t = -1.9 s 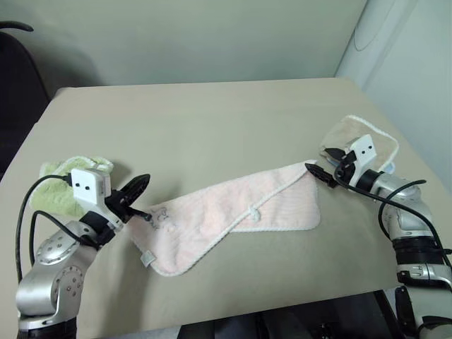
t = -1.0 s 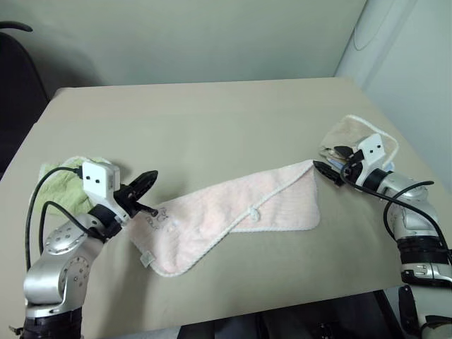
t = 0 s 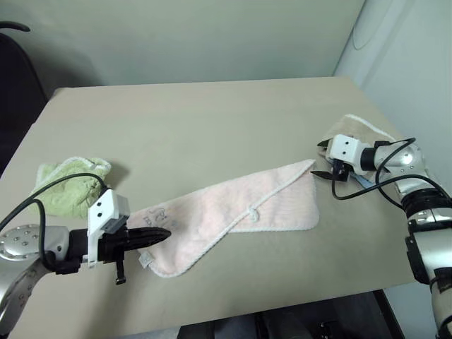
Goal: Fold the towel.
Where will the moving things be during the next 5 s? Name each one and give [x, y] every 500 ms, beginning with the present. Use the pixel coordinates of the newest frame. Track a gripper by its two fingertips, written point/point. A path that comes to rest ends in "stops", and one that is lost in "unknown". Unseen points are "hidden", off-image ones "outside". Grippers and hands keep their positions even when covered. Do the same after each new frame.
pink towel: [223, 214] [223, 214] [223, 214] [223, 214] [225, 211] [218, 151] [214, 112] [225, 176] [215, 181] stops
left gripper: [171, 232]/[169, 235] [167, 251]/[165, 254] [163, 256]/[157, 286] [168, 256]/[164, 283] [176, 243]/[174, 250] [136, 136]/[136, 140] [102, 89]/[103, 93] [115, 191]/[116, 194] [115, 176]/[117, 179] [103, 173]/[117, 179] [90, 170]/[116, 179]
right gripper: [310, 172]/[316, 145] [309, 164]/[309, 155] [308, 164]/[306, 159] [305, 166]/[304, 162] [304, 167]/[303, 162] [318, 121]/[318, 117] [334, 102]/[336, 98] [326, 174]/[328, 170] [318, 158]/[321, 152] [317, 156]/[324, 146] [316, 154]/[328, 141]

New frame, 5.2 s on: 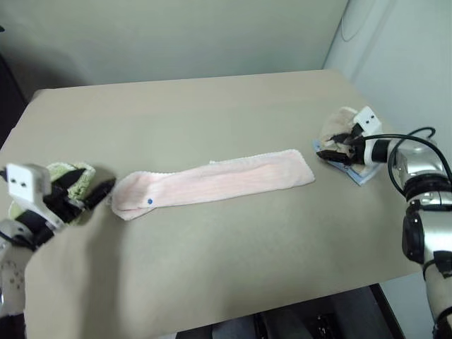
pink towel: [213, 182] [213, 182] [212, 182] [211, 182] [239, 182] [223, 189] [215, 189] [214, 190] [213, 191] [211, 193] [210, 194]
left gripper: [85, 169]/[116, 179] [138, 177]/[162, 189] [155, 177]/[178, 191] [167, 177]/[190, 192] [168, 182]/[191, 197] [174, 179]/[196, 194] [170, 184]/[194, 197] [174, 194]/[186, 205] [180, 210]/[181, 217] [169, 203]/[170, 210] [159, 201]/[160, 207]
right gripper: [316, 153]/[330, 138] [304, 177]/[306, 179] [295, 171]/[298, 175] [287, 164]/[290, 169] [319, 156]/[321, 160] [268, 177]/[270, 173] [230, 199]/[230, 189] [234, 194]/[236, 187] [237, 182]/[240, 184] stops

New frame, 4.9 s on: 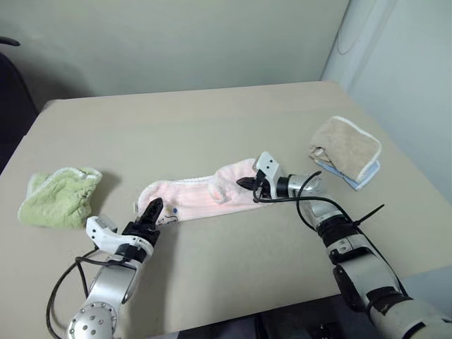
pink towel: [210, 194] [210, 194] [212, 192] [212, 192] [214, 191] [216, 189] [233, 180] [251, 177] [252, 183] stops
left gripper: [160, 198]/[161, 204] [152, 213]/[156, 219] [167, 182]/[167, 188] [150, 198]/[153, 205] [156, 199]/[160, 206] [161, 200]/[166, 208] [199, 163]/[201, 168] [272, 162]/[270, 166] [269, 171]/[254, 162] [247, 144]/[233, 140] [232, 144]/[226, 145]
right gripper: [236, 182]/[239, 184] [235, 183]/[238, 185] [237, 179]/[239, 182] [239, 179]/[242, 182] [239, 178]/[242, 180] [239, 176]/[242, 178] [273, 148]/[276, 151] [302, 130]/[304, 134] [298, 140]/[300, 144] [282, 151]/[285, 155] [274, 160]/[276, 164]

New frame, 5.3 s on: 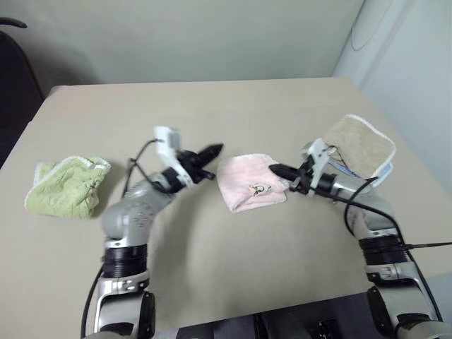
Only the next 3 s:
pink towel: [251, 182] [253, 182] [256, 181] [255, 170] [39, 101] [36, 156] [27, 204]
left gripper: [223, 144]/[221, 148] [228, 169]/[225, 174] [244, 180]/[240, 186] [244, 168]/[242, 172] [24, 107]/[27, 112] [26, 167]/[29, 175] [19, 238]/[23, 249]
right gripper: [268, 166]/[271, 169] [278, 156]/[281, 159] [279, 155]/[282, 159] [281, 150]/[284, 154] [288, 143]/[290, 146] [280, 145]/[282, 149] [273, 148]/[275, 151]

